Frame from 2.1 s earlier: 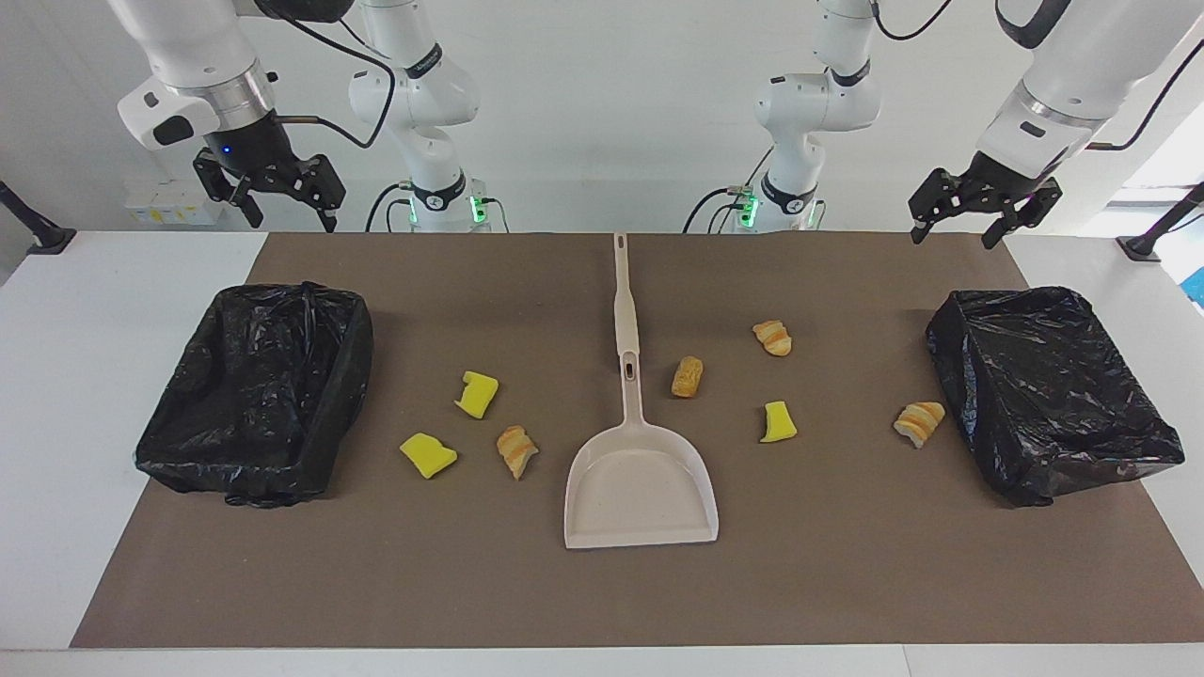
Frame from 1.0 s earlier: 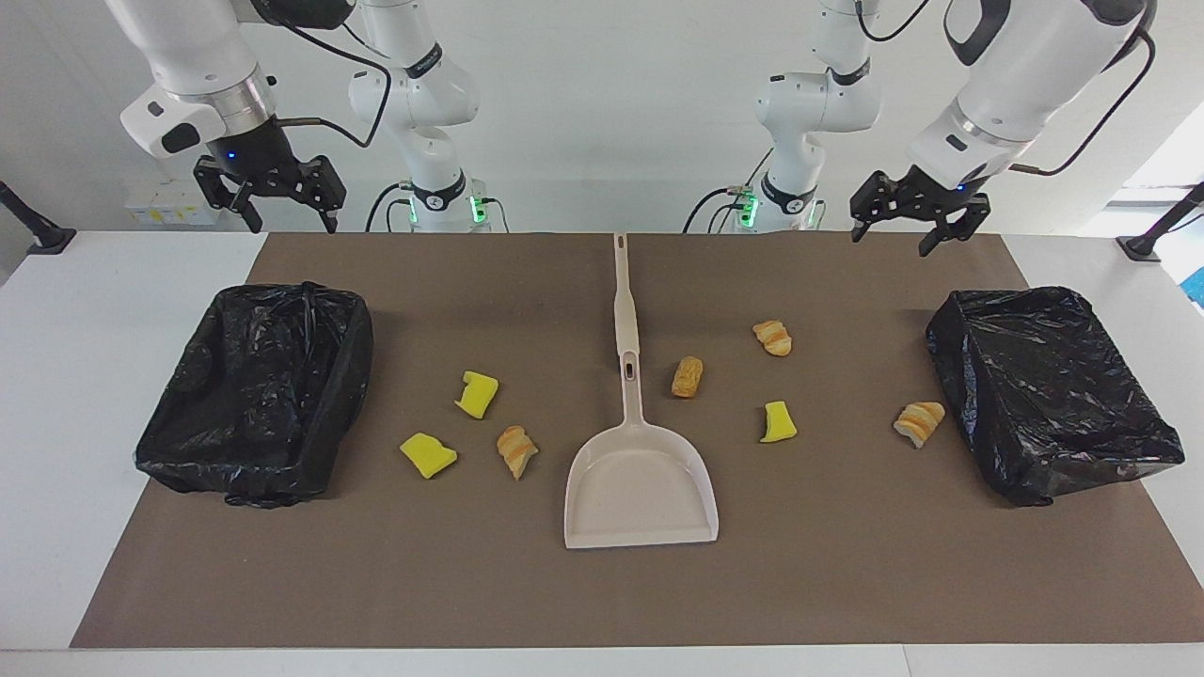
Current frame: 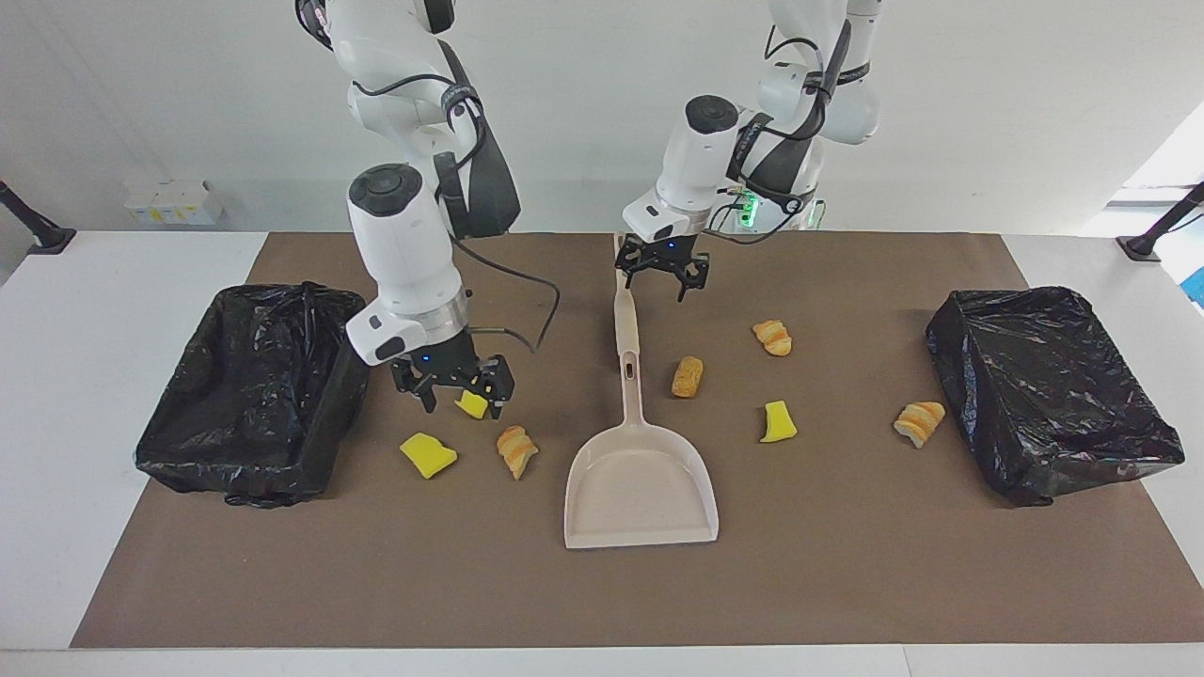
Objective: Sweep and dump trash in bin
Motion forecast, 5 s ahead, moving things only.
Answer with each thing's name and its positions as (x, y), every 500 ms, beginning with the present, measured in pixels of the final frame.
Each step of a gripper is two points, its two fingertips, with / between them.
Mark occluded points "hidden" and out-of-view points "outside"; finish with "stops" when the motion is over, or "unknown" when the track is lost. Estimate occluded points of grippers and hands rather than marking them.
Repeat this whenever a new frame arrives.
beige dustpan: (640, 478) (640, 478) (640, 478) (641, 479) (642, 482) (644, 484) (621, 460) (573, 411) (575, 375) (583, 357) (595, 378)
beige hand brush: (625, 303) hidden hidden hidden hidden (790, 290) (837, 310) (930, 352) (945, 384) (911, 395) (810, 396)
yellow sponge piece: (777, 421) (777, 421) (777, 421) (777, 421) (777, 421) (777, 421) (777, 421) (777, 421) (777, 421) (777, 421) (749, 419)
croissant piece: (918, 423) (918, 423) (918, 423) (918, 423) (918, 423) (918, 423) (918, 423) (918, 423) (917, 423) (888, 425) (782, 424)
robot's left gripper: (630, 288)/(678, 300) (600, 272)/(644, 281) (611, 280)/(640, 285) (623, 284)/(635, 285) (653, 255)/(666, 255) (721, 239)/(734, 237) (816, 273)/(828, 267) (907, 316)/(920, 310) (930, 352)/(945, 349) (899, 354)/(913, 354) (807, 356)/(820, 359)
robot's right gripper: (432, 407)/(492, 413) (512, 401)/(572, 400) (589, 393)/(643, 385) (603, 389)/(653, 378) (606, 393)/(645, 385) (619, 391)/(637, 387) (564, 391)/(583, 383) (472, 367)/(483, 352) (484, 354)/(490, 337) (499, 329)/(505, 313) (514, 349)/(521, 334)

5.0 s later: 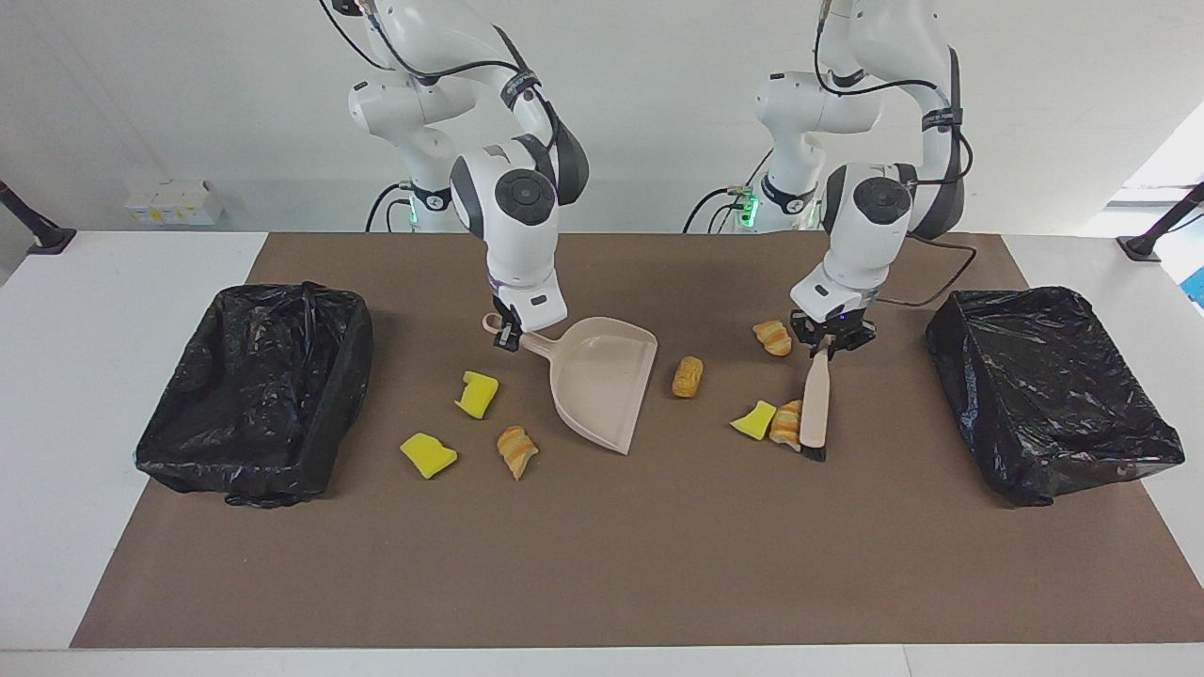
beige hand brush: (816, 397) (729, 382) (650, 346) (661, 333) (741, 317) (780, 306) (757, 318) (696, 344) (661, 344) (675, 333) (708, 319)
yellow sponge piece: (754, 419) (670, 411) (577, 391) (588, 403) (599, 408) (604, 410) (604, 410) (604, 410) (606, 412) (602, 412) (571, 409)
brown bread roll: (687, 376) (679, 373) (606, 341) (601, 345) (607, 350) (609, 352) (609, 352) (609, 351) (609, 350) (606, 349) (581, 342)
croissant piece: (788, 425) (699, 408) (602, 371) (605, 375) (613, 380) (617, 382) (617, 382) (616, 382) (608, 382) (605, 381) (578, 375)
croissant piece: (773, 337) (773, 337) (773, 337) (773, 337) (773, 337) (773, 337) (742, 349) (680, 370) (637, 364) (637, 362) (614, 358)
robot's left gripper: (813, 356)/(827, 358) (732, 344)/(745, 347) (642, 308)/(654, 311) (653, 297)/(666, 297) (715, 278)/(727, 273) (760, 272)/(769, 265) (727, 285)/(737, 279) (674, 315)/(686, 313) (653, 309)/(665, 311) (667, 295)/(680, 296) (699, 277)/(713, 277)
robot's right gripper: (512, 348)/(519, 333) (519, 350)/(525, 335) (518, 350)/(524, 335) (518, 350)/(524, 335) (527, 367)/(531, 352) (528, 369)/(532, 355) (528, 369)/(532, 355) (529, 369)/(532, 355) (529, 369)/(532, 355) (528, 367)/(531, 353) (501, 354)/(506, 338)

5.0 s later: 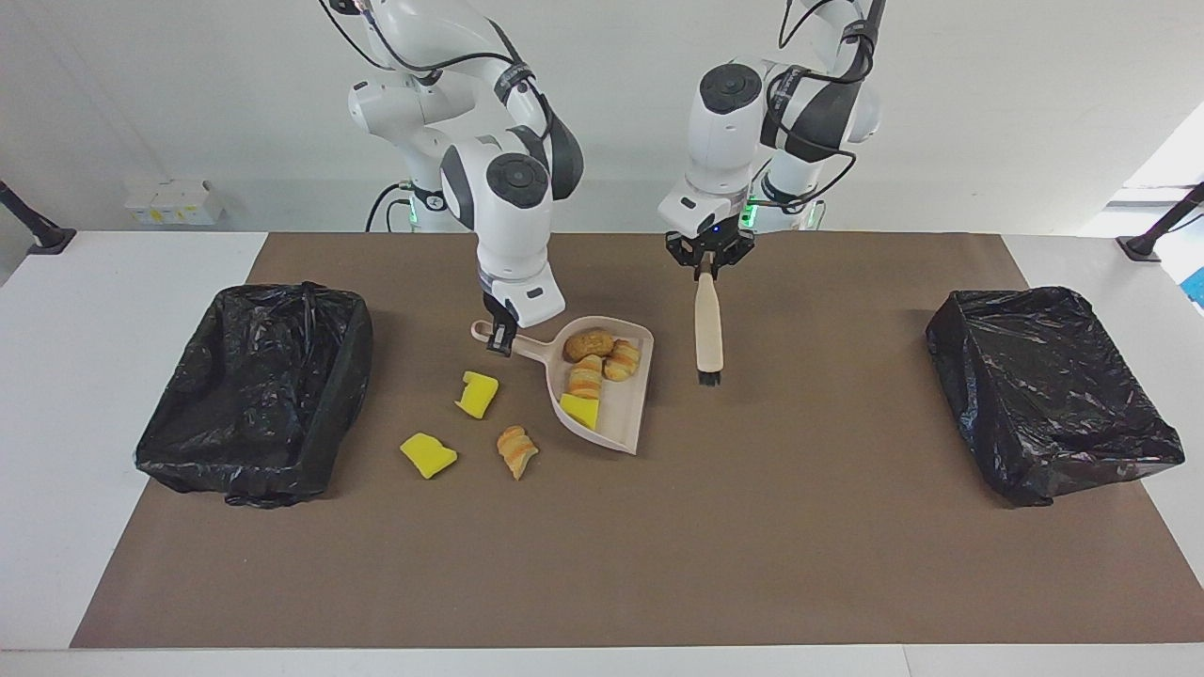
beige dustpan: (591, 378) (491, 363) (326, 365) (231, 354) (195, 320) (176, 318) (160, 319) (157, 319) (244, 337) (384, 393) (493, 431)
beige hand brush: (707, 320) (712, 316) (671, 312) (636, 293) (632, 292) (632, 292) (632, 292) (632, 292) (632, 292) (632, 292) hidden
yellow sponge piece: (579, 410) (463, 393) (283, 387) (186, 377) (177, 352) (197, 364) (225, 377) (235, 389) stops
brown bread roll: (587, 344) (496, 323) (349, 321) (255, 314) (230, 292) (260, 322) stops
croissant piece: (585, 376) (481, 359) (320, 357) (225, 350) (206, 324) (250, 356) stops
croissant piece: (621, 359) (529, 346) (377, 352) (284, 345) (262, 320) (287, 347) (288, 348) (288, 348) (288, 348) hidden hidden
robot's left gripper: (696, 279)/(710, 279) (703, 273)/(717, 273) (659, 275)/(671, 274) (619, 260)/(631, 259) (616, 263)/(633, 262) (622, 266)/(668, 262) (703, 276)/(756, 274) (803, 304)/(862, 304) (890, 304)/(954, 307) (936, 285)/(1000, 284) (908, 264)/(972, 266)
robot's right gripper: (506, 356)/(511, 340) (398, 319)/(410, 304) (237, 295)/(257, 283) (133, 284)/(154, 272) (78, 266)/(94, 251) (50, 275)/(62, 259) (33, 282)/(40, 263) (3, 263)/(12, 243) (153, 258)/(174, 246) (349, 296)/(372, 291) (503, 358)/(525, 355)

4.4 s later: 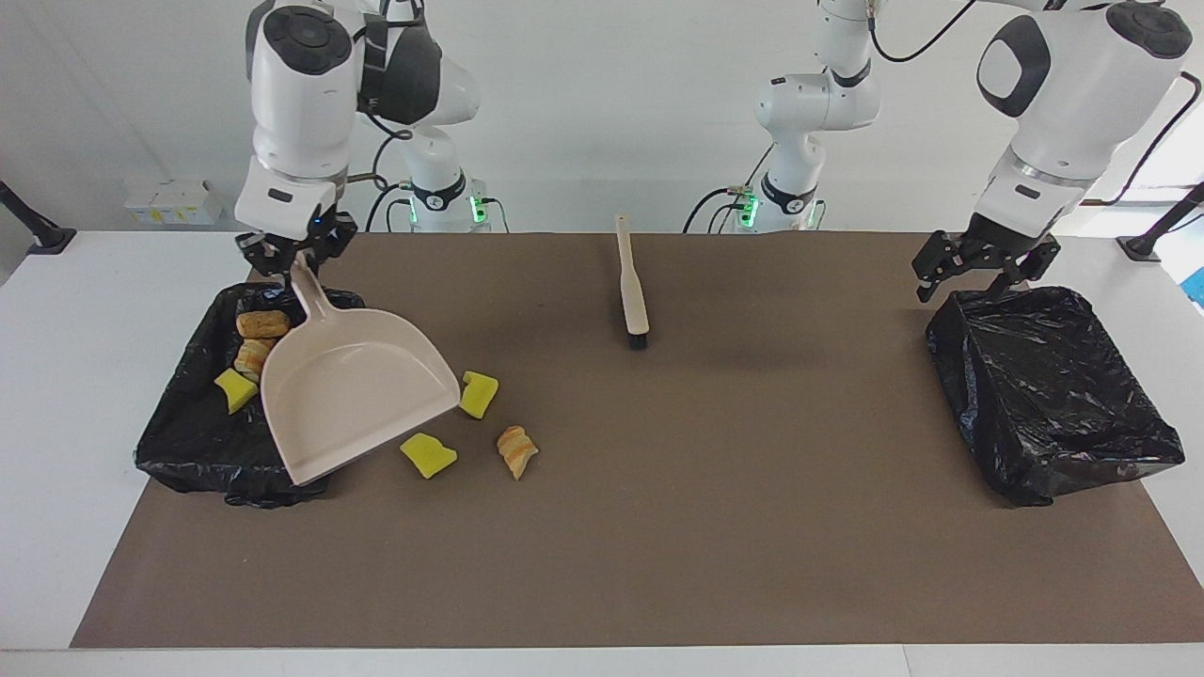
beige dustpan: (352, 382) (461, 420) (571, 459) (645, 481) (663, 481) stops
robot's left gripper: (929, 296)/(994, 295) (917, 268)/(981, 269) (904, 261)/(968, 263) (904, 261)/(968, 264) (902, 262)/(966, 264) (888, 262)/(952, 267) (871, 278)/(935, 286) (803, 340)/(863, 351) (685, 388)/(742, 393) (632, 394)/(687, 393) (625, 401)/(679, 399)
robot's right gripper: (292, 284)/(316, 278) (460, 340)/(482, 337) (576, 376)/(596, 374) (621, 390)/(639, 388) (634, 393)/(653, 391) (631, 390)/(662, 386) (595, 314)/(648, 307) (594, 254)/(641, 244) (598, 247)/(641, 237) (608, 256)/(646, 247) (616, 256)/(636, 251)

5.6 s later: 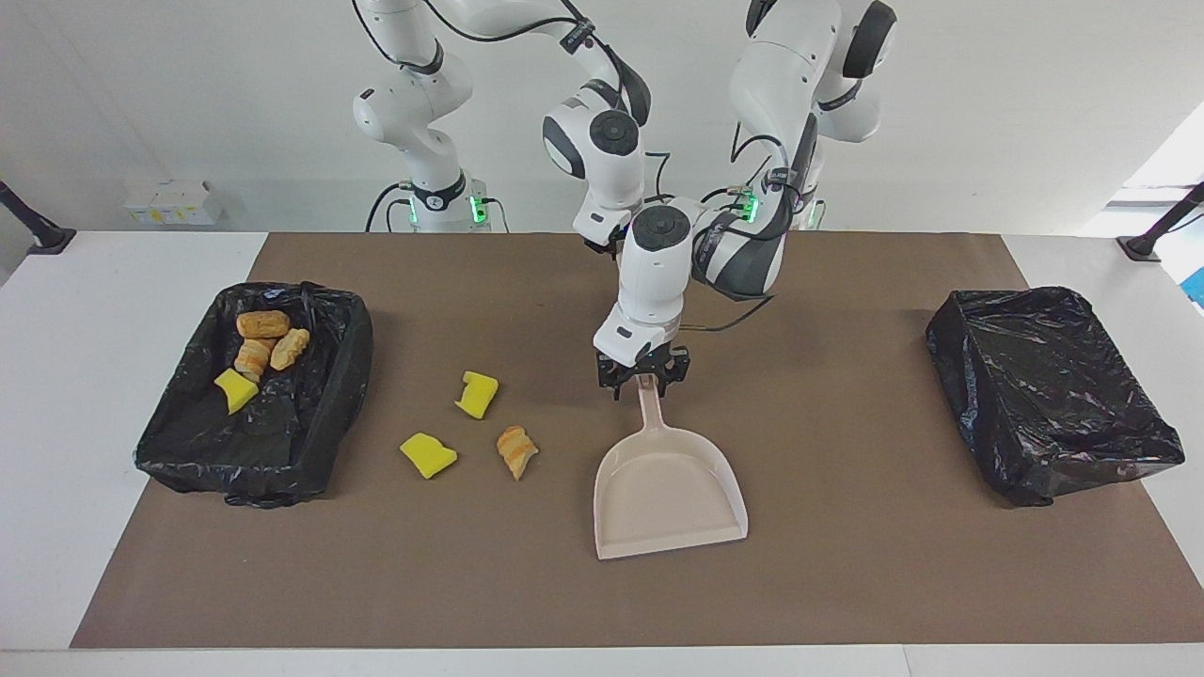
beige dustpan: (668, 483) (668, 483) (664, 484) (676, 480) (702, 456) (704, 432) (686, 412) (668, 401) (652, 401) stops
beige hand brush: (626, 288) (567, 278) (490, 294) (406, 349) (374, 401) (399, 422) (463, 414) (522, 403) (575, 387) (533, 371) (482, 351)
yellow sponge piece: (478, 393) (478, 393) (478, 393) (478, 393) (478, 393) (485, 389) (501, 381) (517, 376) (533, 376) stops
yellow sponge piece: (429, 453) (429, 453) (429, 453) (429, 453) (429, 453) (445, 448) (483, 437) (533, 425) (598, 413) (567, 406) (566, 406)
croissant piece: (515, 449) (515, 449) (515, 449) (515, 449) (515, 449) (519, 450) (528, 452) (551, 454) (594, 455) stops
robot's left gripper: (617, 398)/(659, 395) (621, 398)/(656, 395) (632, 399)/(650, 398) (655, 396)/(673, 395) (698, 361)/(717, 364) (751, 338)/(768, 347) (758, 335)/(770, 349) (734, 349)/(742, 363) (728, 358)/(735, 372) stops
robot's right gripper: (614, 256)/(627, 254) (567, 228)/(580, 227) (487, 240)/(502, 240) (383, 293)/(400, 292) (337, 352)/(355, 352) (390, 370)/(406, 370) (453, 363)/(467, 363) (531, 347)/(544, 346) (580, 333)/(593, 332) (529, 317)/(543, 316) (478, 293)/(492, 294)

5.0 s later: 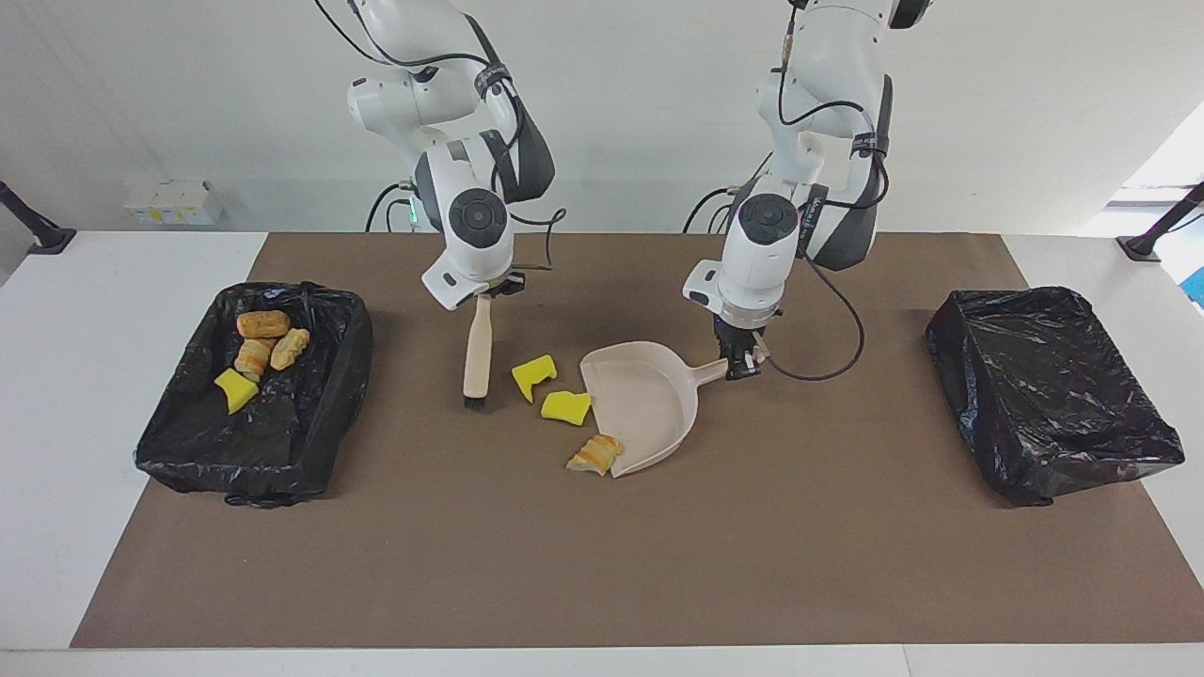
beige dustpan: (645, 401) (644, 400) (641, 399) (640, 400) (641, 396) (640, 392) (641, 397) (659, 403) (701, 409) (791, 401) (869, 385)
beige hand brush: (478, 350) (543, 358) (572, 362) (553, 369) (543, 429) (576, 417) (559, 386) (543, 355) (545, 325) (596, 314) (617, 323)
yellow sponge piece: (534, 376) (600, 379) (666, 393) (668, 409) (670, 405) (668, 401) (669, 404) (690, 409) (737, 416) (829, 410) (907, 399)
yellow sponge piece: (566, 406) (596, 403) (638, 399) (644, 400) (649, 396) (649, 392) (653, 391) (675, 394) (719, 399) (806, 391) (880, 380)
croissant piece: (596, 455) (595, 454) (593, 453) (593, 453) (596, 452) (621, 430) (632, 426) (654, 430) (697, 438) (785, 432) (862, 418)
robot's left gripper: (725, 365)/(732, 379) (724, 364)/(730, 378) (722, 363)/(728, 377) (720, 362)/(727, 376) (720, 357)/(728, 371) (720, 348)/(728, 362) (713, 360)/(721, 373) (733, 368)/(741, 382) (786, 372)/(794, 387) (888, 366)/(898, 383) (989, 351)/(1000, 368)
robot's right gripper: (479, 293)/(493, 294) (534, 310)/(547, 309) (604, 301)/(617, 299) (539, 314)/(553, 311) (499, 379)/(512, 373) (536, 368)/(549, 362) (553, 331)/(566, 327) (518, 290)/(533, 291) (533, 265)/(548, 265) (593, 265)/(606, 265) (610, 277)/(622, 276)

